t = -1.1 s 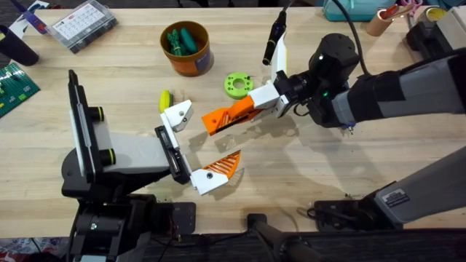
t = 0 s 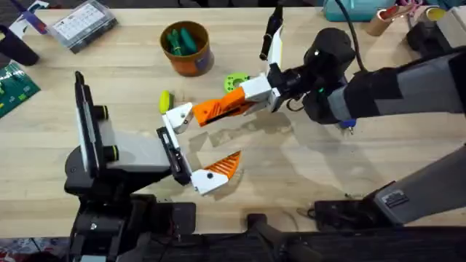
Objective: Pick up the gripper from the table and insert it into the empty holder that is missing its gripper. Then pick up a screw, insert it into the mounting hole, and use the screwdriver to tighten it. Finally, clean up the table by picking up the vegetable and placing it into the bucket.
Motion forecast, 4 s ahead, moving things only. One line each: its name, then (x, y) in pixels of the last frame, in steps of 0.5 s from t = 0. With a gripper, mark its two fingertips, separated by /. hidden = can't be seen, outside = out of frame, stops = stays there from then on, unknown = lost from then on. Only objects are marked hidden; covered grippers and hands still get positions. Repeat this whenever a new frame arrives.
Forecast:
orange gripper finger piece: (218, 111) (215, 112) (209, 112) (199, 113) (193, 114) stops
left gripper: (192, 106)/(241, 151) (192, 106)/(241, 150) (192, 106)/(240, 150) (190, 103)/(239, 147) (187, 102)/(238, 143) stops
right gripper: (210, 116)/(215, 119) (206, 117)/(212, 119) (200, 117)/(206, 119) (188, 119)/(195, 121) (182, 120)/(189, 121) stops

